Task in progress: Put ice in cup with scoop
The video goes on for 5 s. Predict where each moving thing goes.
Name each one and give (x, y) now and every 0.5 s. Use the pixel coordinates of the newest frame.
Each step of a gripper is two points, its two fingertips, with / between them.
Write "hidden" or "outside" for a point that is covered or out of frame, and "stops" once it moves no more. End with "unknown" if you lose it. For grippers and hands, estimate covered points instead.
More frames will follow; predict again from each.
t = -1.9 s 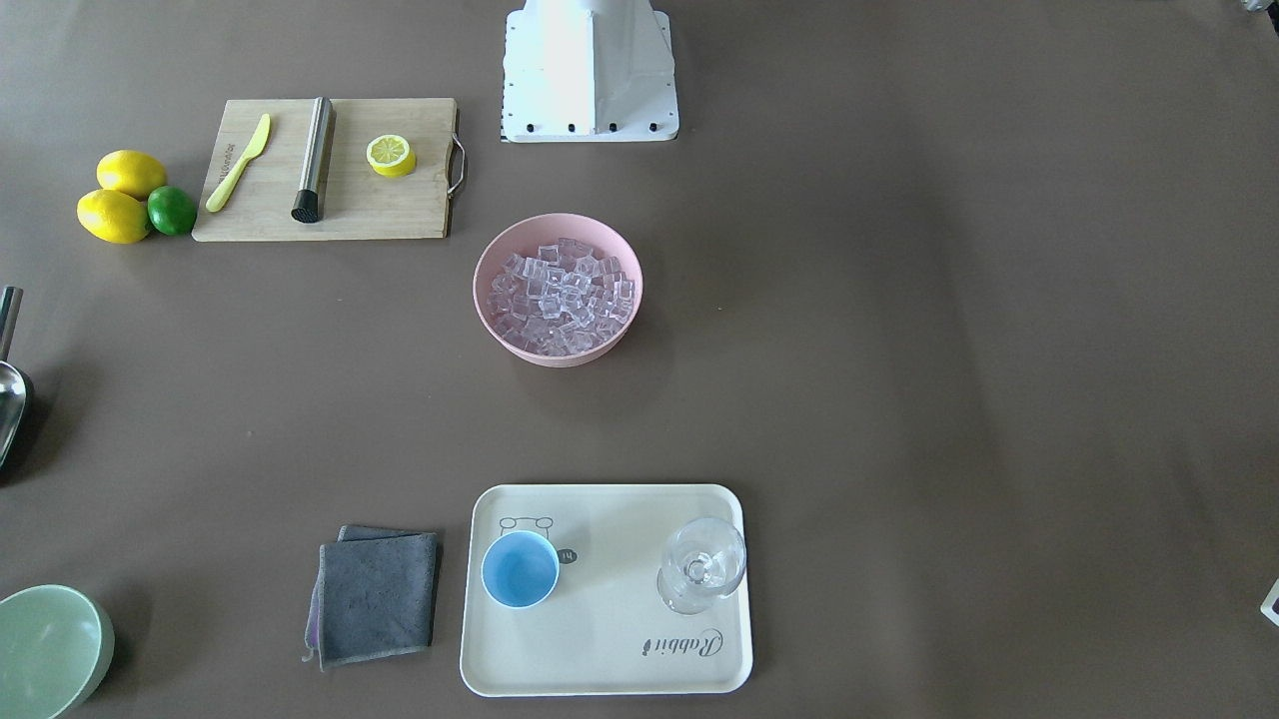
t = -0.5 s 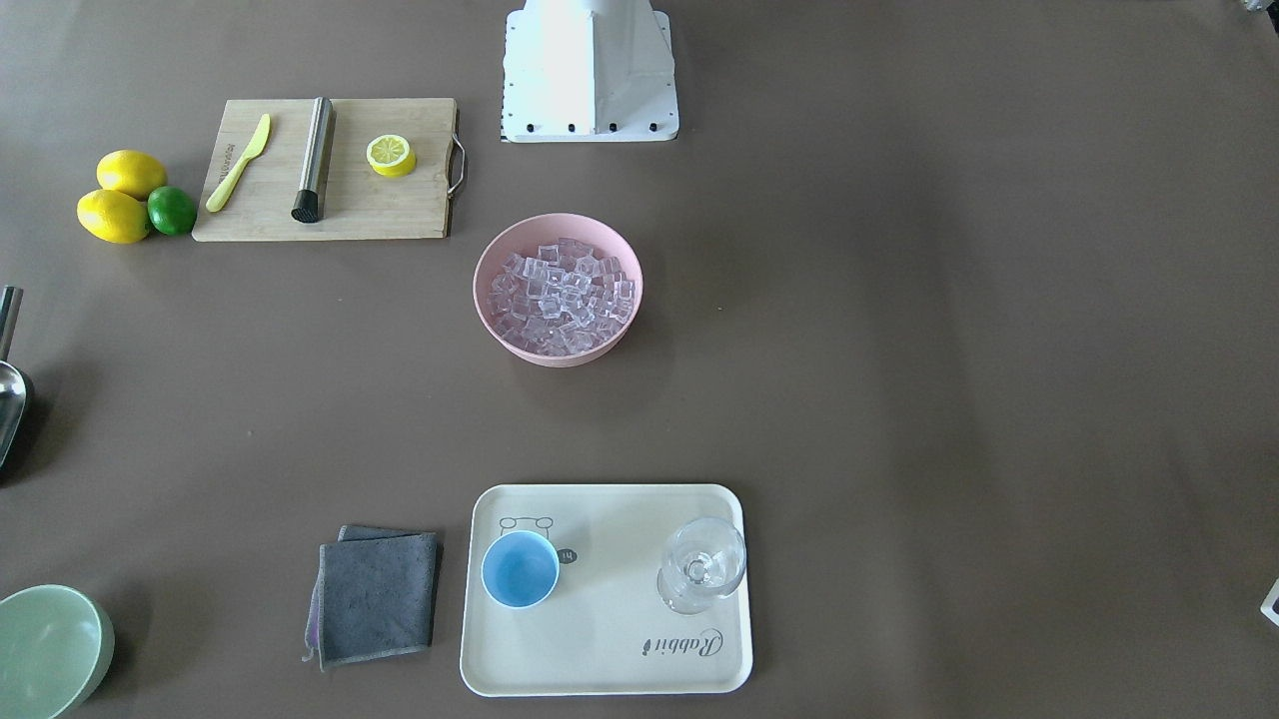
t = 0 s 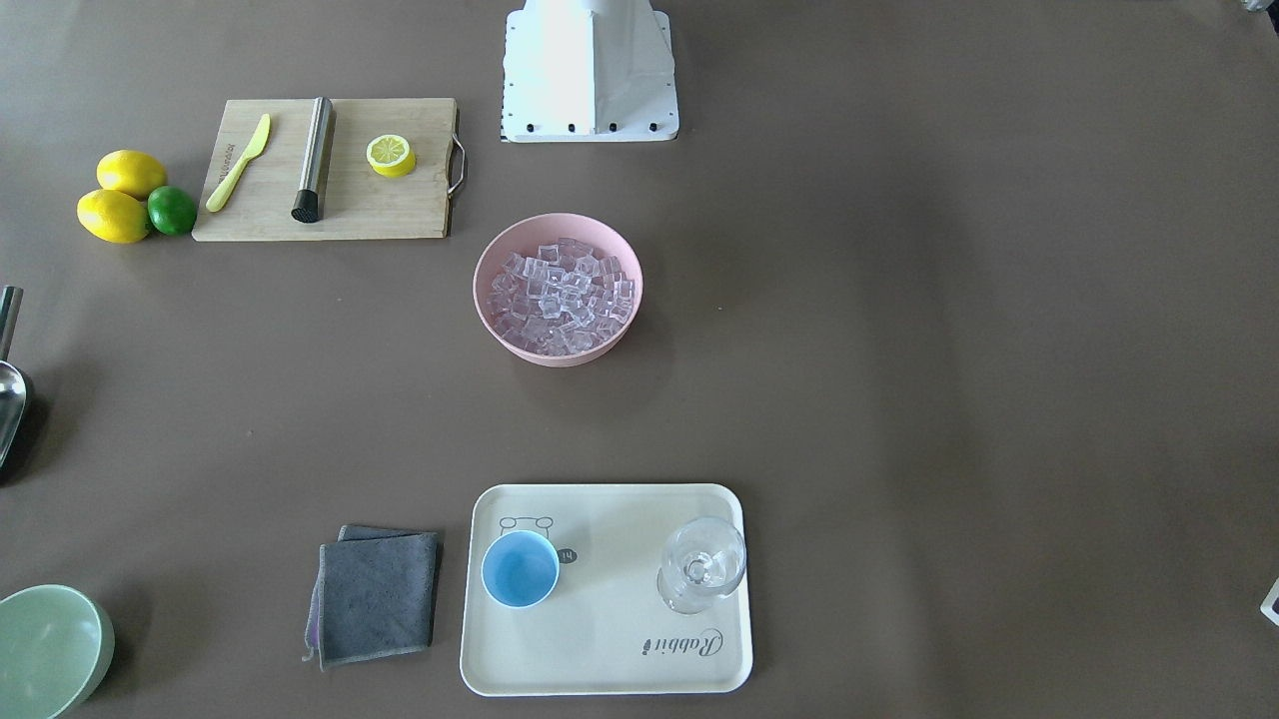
metal scoop: (0, 395) (0, 395) (0, 395) (0, 395) (0, 395) (5, 397) (17, 398) (34, 384) (65, 362) (151, 308) (236, 254)
robot's left gripper: outside/(1275, 293) (1268, 344)/(1189, 314) (1125, 358)/(1053, 317) (1036, 361)/(967, 316) (979, 360)/(917, 307) (878, 342)/(829, 281) (771, 324)/(741, 259) (702, 340)/(682, 277) (661, 342)/(652, 283) (643, 351)/(638, 294) (632, 358)/(627, 301)
robot's right gripper: outside outside (12, 316)/outside (39, 332)/outside (38, 338)/outside (34, 336)/(17, 337) (53, 326)/(34, 329) (49, 315)/(27, 324) (92, 279)/(76, 293) (163, 221)/(156, 237) (219, 213)/(218, 230)

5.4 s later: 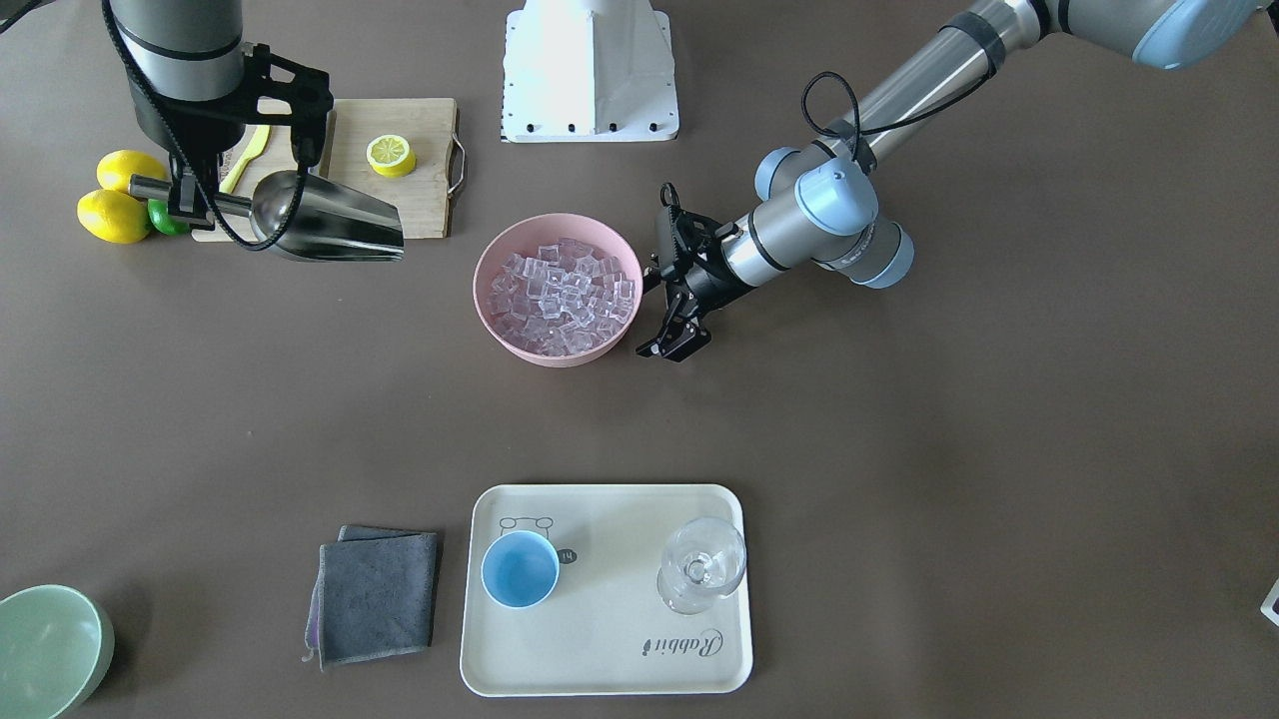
metal scoop: (300, 214) (413, 245) (434, 249) (449, 256) (465, 266) (477, 275) (489, 282) (500, 290) (501, 295) (503, 300) (506, 305)
robot's right gripper: (277, 234)/(278, 251) (339, 245)/(341, 262) (356, 245)/(359, 262) (367, 249)/(369, 265) (385, 260)/(386, 276) (397, 268)/(398, 284) (409, 272)/(409, 288) (421, 284)/(421, 299) (420, 294)/(418, 308) (421, 298)/(418, 311) (430, 300)/(426, 313)

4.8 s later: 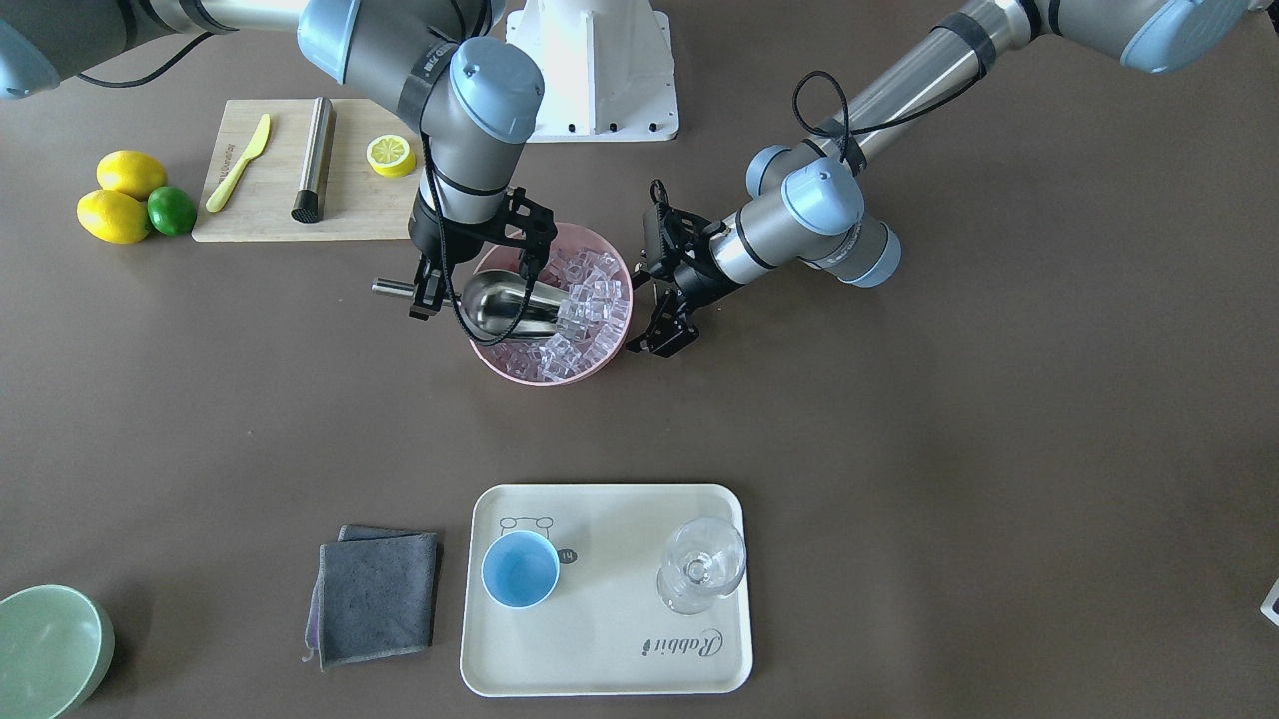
metal scoop: (504, 304) (511, 307) (514, 295) (514, 282) (479, 281) (444, 280) (429, 322) (418, 370) (406, 418) (427, 448) (449, 475)
small portion of clear ice cubes: (572, 316) (568, 319) (570, 307) (569, 293) (513, 291) (458, 288) (441, 329) (429, 375) (416, 420) (434, 450) (453, 478)
robot's left gripper: (624, 352)/(620, 295) (624, 352)/(620, 295) (625, 352)/(622, 295) (626, 352)/(622, 295) (628, 353)/(624, 296) (666, 375)/(658, 315) (747, 416)/(731, 350) (862, 460)/(830, 389) (939, 483)/(895, 415) (973, 491)/(923, 424) (982, 485)/(933, 420)
robot's right gripper: (426, 300)/(423, 314) (437, 302)/(432, 315) (439, 299)/(434, 312) (450, 286)/(443, 298) (424, 250)/(415, 261) (397, 264)/(385, 275) (365, 335)/(350, 347) (374, 344)/(357, 354) (399, 399)/(381, 407) (415, 393)/(395, 400) (422, 359)/(401, 365)

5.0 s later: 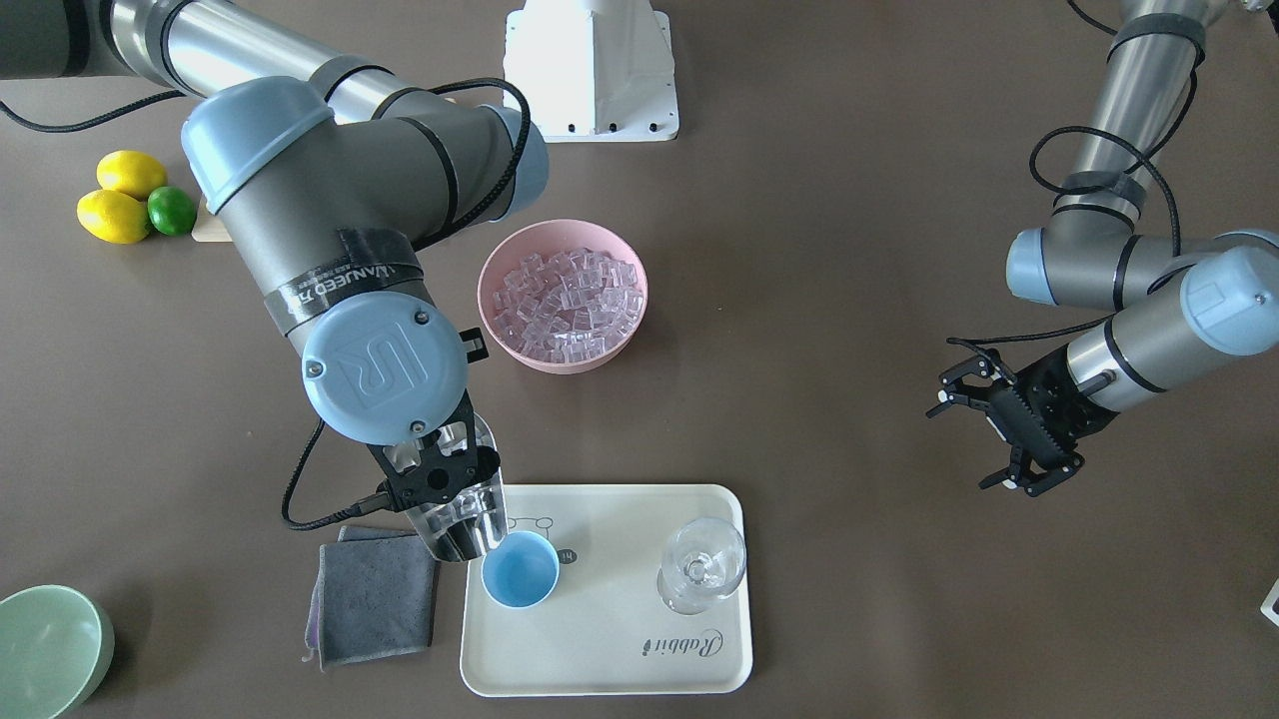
metal scoop: (448, 475) (468, 471) (487, 467) (499, 467) (497, 468) (489, 470) (432, 469) (224, 445) (52, 422) (21, 406) (6, 396)
small portion of clear ice cubes: (452, 477) (481, 495) (509, 515) (524, 550) (527, 566) (530, 579) stops
robot's left gripper: (982, 485)/(932, 420) (991, 484)/(940, 422) (990, 483)/(939, 422) (989, 482)/(937, 421) (990, 481)/(938, 421) (1036, 485)/(977, 430) (1217, 474)/(1139, 440) outside outside outside outside
robot's right gripper: (421, 360)/(401, 366) (441, 352)/(422, 360) (450, 357)/(431, 365) (449, 364)/(430, 372) (446, 366)/(427, 374) (442, 364)/(422, 372) (349, 342)/(327, 349) (170, 311)/(146, 316) (57, 325)/(32, 329) (14, 316)/outside (18, 316)/outside

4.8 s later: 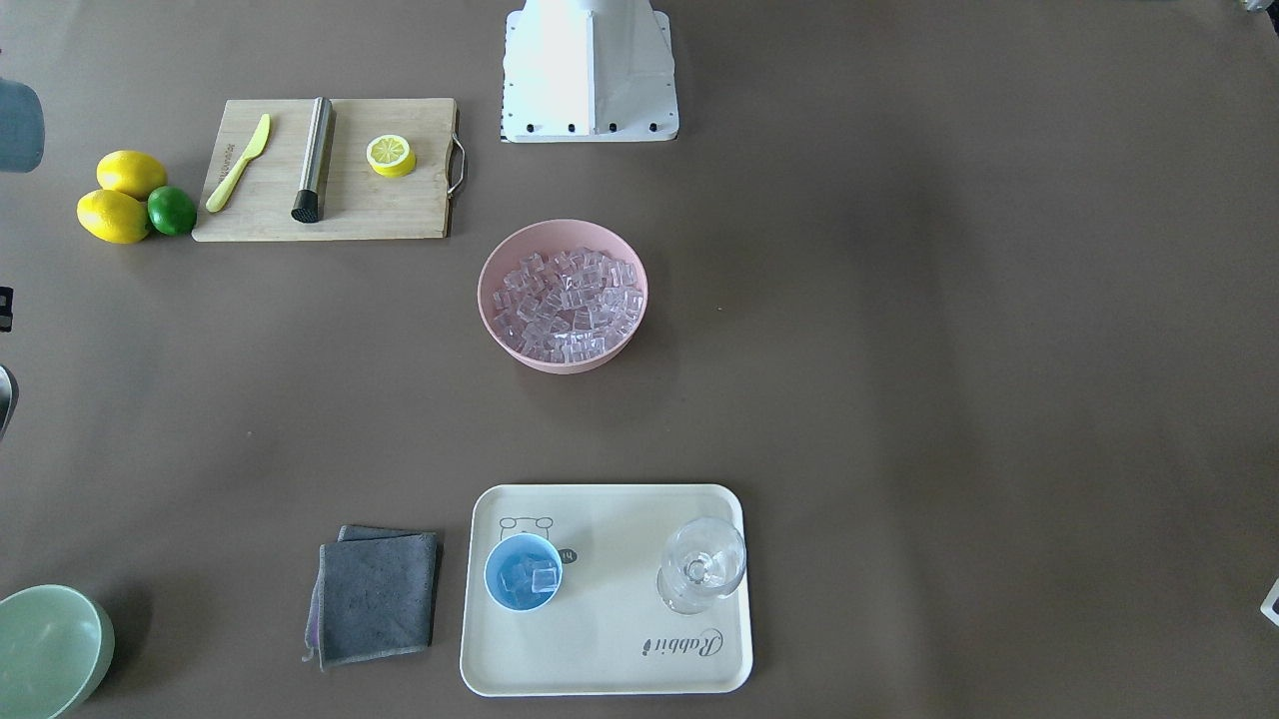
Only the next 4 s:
metal scoop: (0, 395) (17, 398) (35, 400) (43, 401) stops
robot's right gripper: (15, 318)/outside (35, 318)/(16, 318) (78, 323)/(59, 323) (92, 324)/(72, 324) (117, 324)/(43, 321) (35, 351)/outside outside outside outside

